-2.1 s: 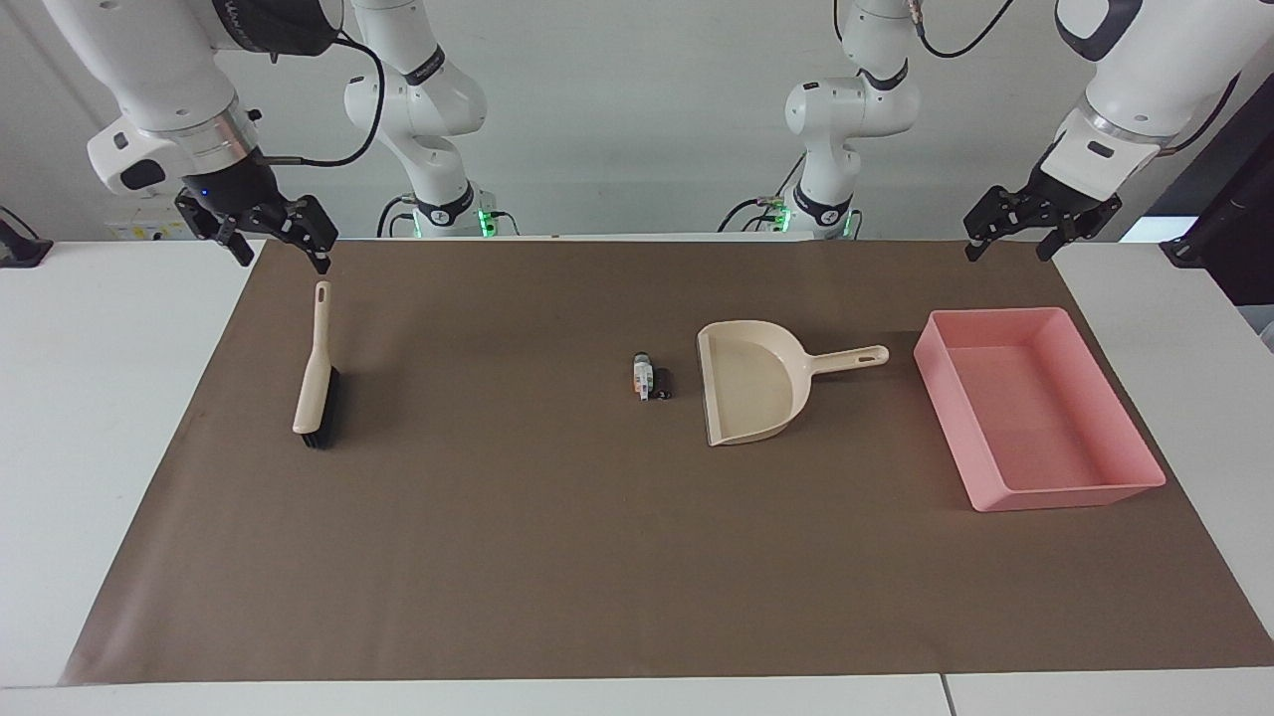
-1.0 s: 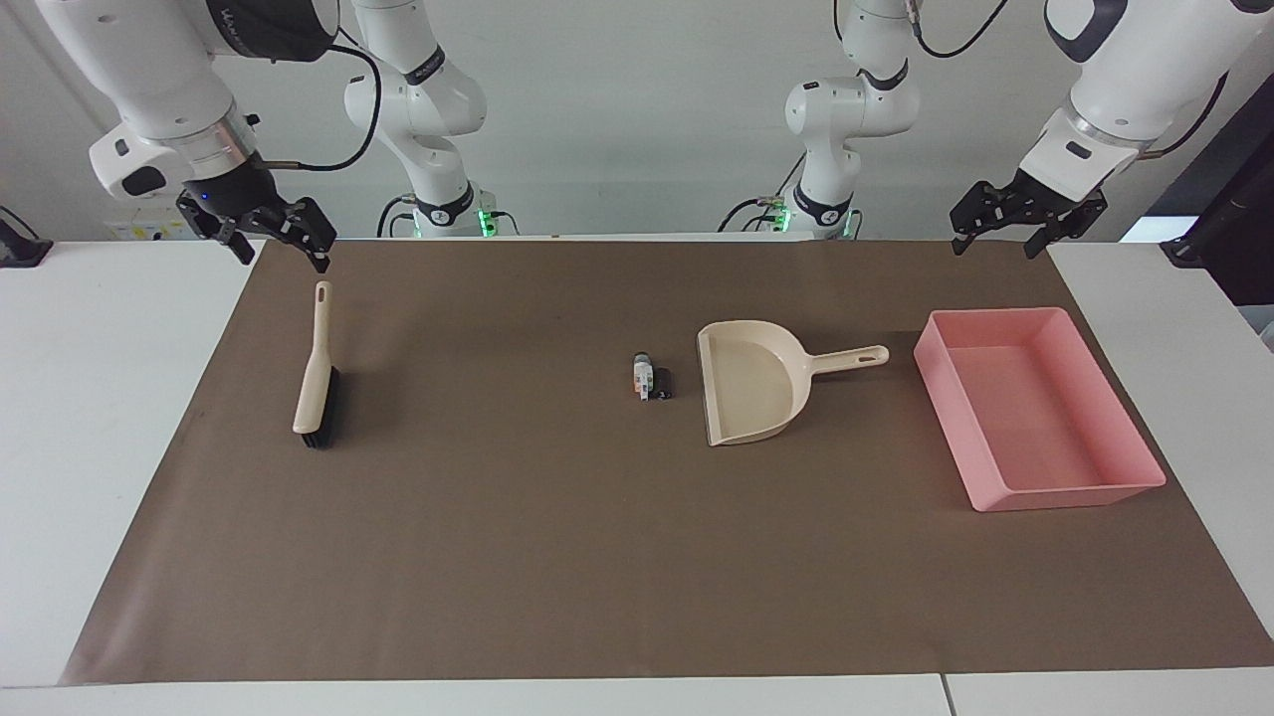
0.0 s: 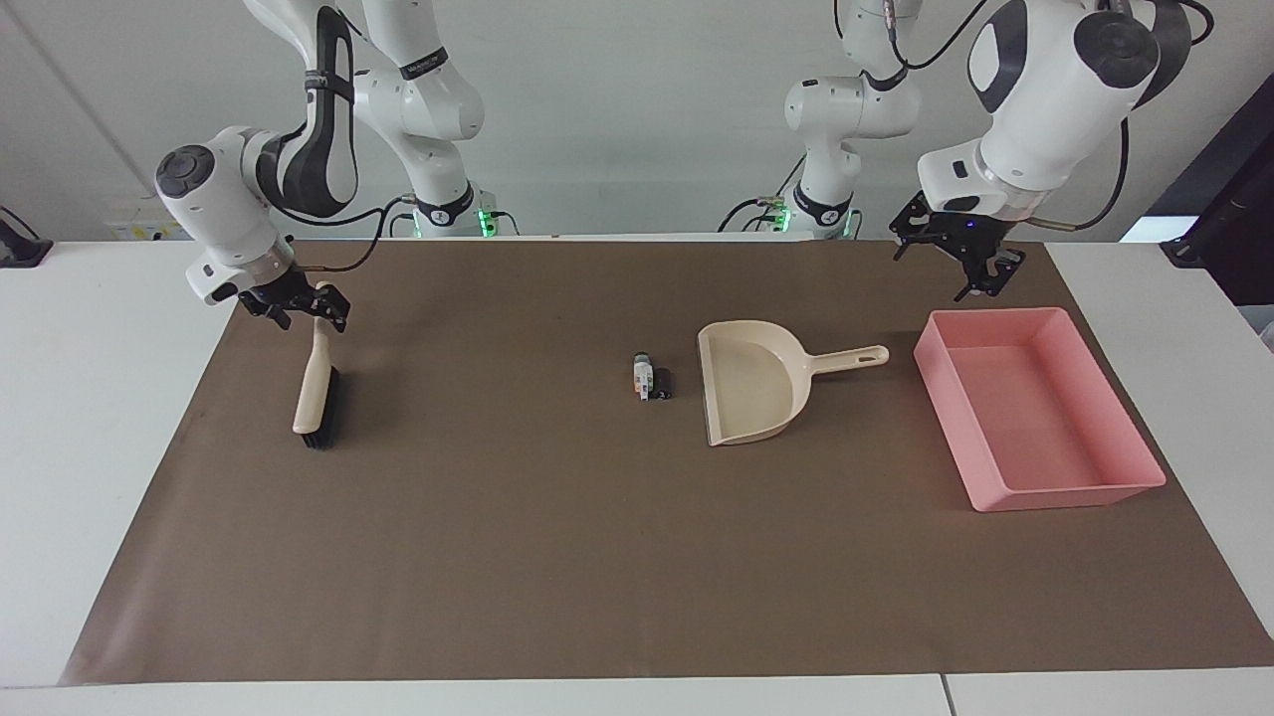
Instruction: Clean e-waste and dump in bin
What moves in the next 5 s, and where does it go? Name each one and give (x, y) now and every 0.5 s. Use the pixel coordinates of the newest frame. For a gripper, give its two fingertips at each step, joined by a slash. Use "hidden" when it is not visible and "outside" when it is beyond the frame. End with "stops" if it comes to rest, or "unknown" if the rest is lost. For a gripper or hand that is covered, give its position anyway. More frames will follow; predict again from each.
beige hand brush with black bristles: (316, 372) (316, 372) (314, 372) (332, 369) (389, 360) (508, 344) (565, 350) (628, 342) (699, 328) (682, 317) (551, 324)
small grey and orange switch: (643, 376) (643, 376) (643, 376) (643, 376) (643, 376) (643, 376) (643, 376) (683, 365) (741, 350) (744, 356) (754, 356)
small black electronic part: (659, 382) (659, 382) (659, 382) (659, 382) (659, 382) (659, 382) (659, 382) (700, 379) (761, 374) (771, 388) (784, 390)
robot's left gripper: (902, 257)/(958, 294) (864, 300)/(896, 343) (846, 339)/(868, 378) (824, 343)/(841, 378) (823, 356)/(829, 370) (833, 349)/(840, 363) (817, 346)/(821, 361) (810, 352)/(813, 367) (810, 351)/(813, 366) (809, 359)/(813, 374) (823, 361)/(827, 376)
robot's right gripper: (289, 326)/(341, 329) (293, 328)/(342, 328) (303, 329)/(341, 329) (318, 325)/(333, 325) (386, 310)/(402, 310) (495, 297)/(510, 297) (550, 311)/(564, 310) (596, 313)/(610, 311) (680, 291)/(693, 287) (683, 273)/(696, 268) (555, 273)/(570, 272)

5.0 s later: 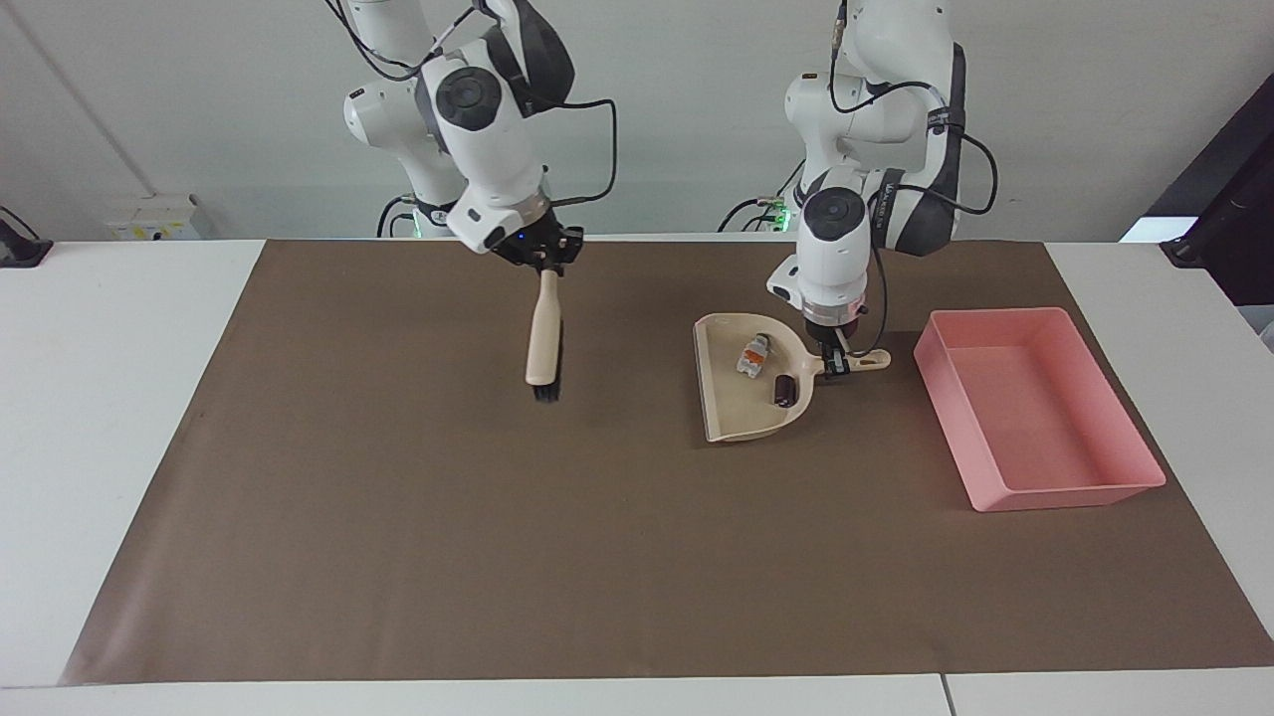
beige hand brush with black bristles: (545, 324) (387, 351) (323, 372) (338, 380) stops
beige dustpan: (766, 374) (853, 362) (987, 357) (1092, 356) (1107, 371) (1106, 371) (1126, 346) (1042, 340) (913, 349) (792, 370) (758, 387)
small grey and orange switch: (754, 356) (837, 344) (967, 337) (1072, 335) (1048, 365) (992, 399) (979, 410) stops
small black electronic part: (784, 390) (875, 382) (1011, 374) (1111, 370) hidden hidden hidden hidden hidden hidden hidden
robot's left gripper: (826, 361)/(830, 376) (918, 347)/(926, 363) (1059, 339)/(1071, 355) (1180, 327)/(1192, 344) (1198, 335)/(1210, 353) (1192, 312)/(1204, 330) (1225, 276)/(1237, 295) (1151, 280)/(1163, 298) (976, 321)/(981, 338) (853, 348)/(856, 364) (819, 365)/(822, 382)
robot's right gripper: (545, 273)/(560, 273) (359, 302)/(375, 302) (320, 328)/(336, 327) (339, 339)/(354, 338) (332, 340)/(355, 338) (225, 331)/(293, 330) (195, 233)/(260, 248) (210, 242)/(275, 257) (216, 243)/(280, 258) (233, 241)/(300, 254) (233, 244)/(303, 252)

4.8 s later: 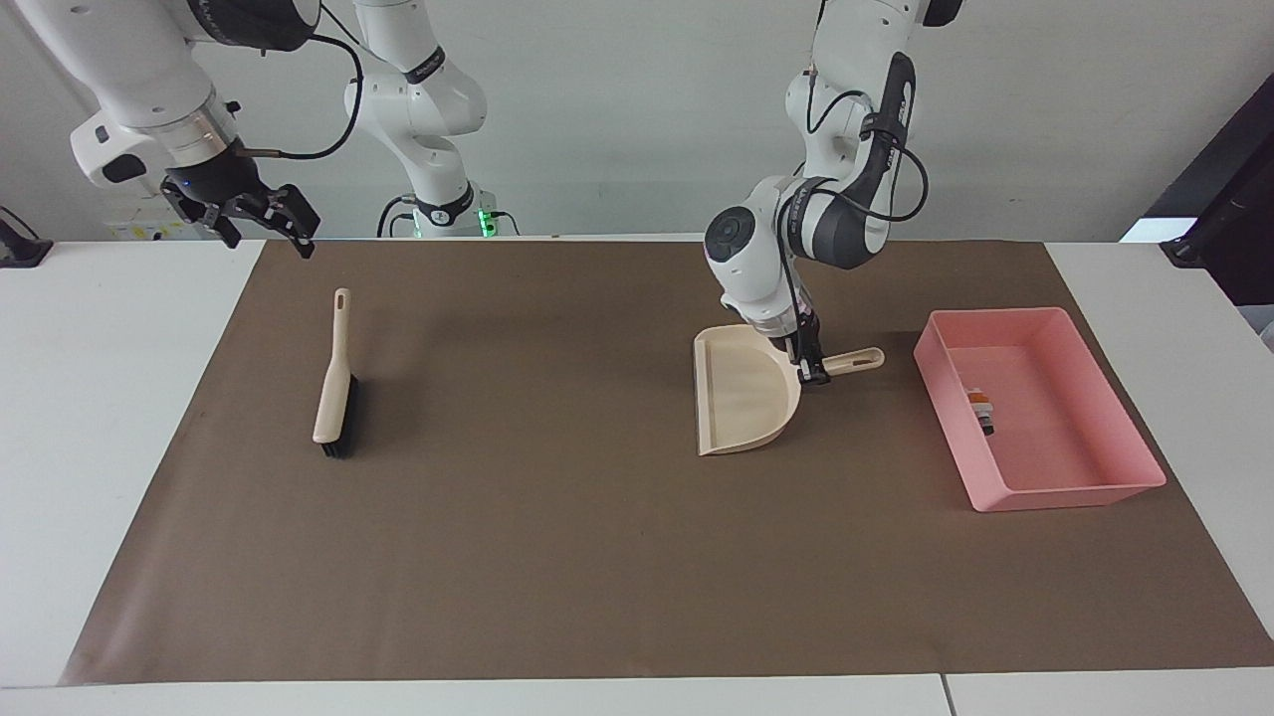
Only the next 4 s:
robot's left gripper: (820, 365)/(823, 380) (819, 347)/(830, 386) (857, 326)/(904, 355) (909, 330)/(970, 337) (976, 304)/(1038, 303) (999, 261)/(1063, 257) stops

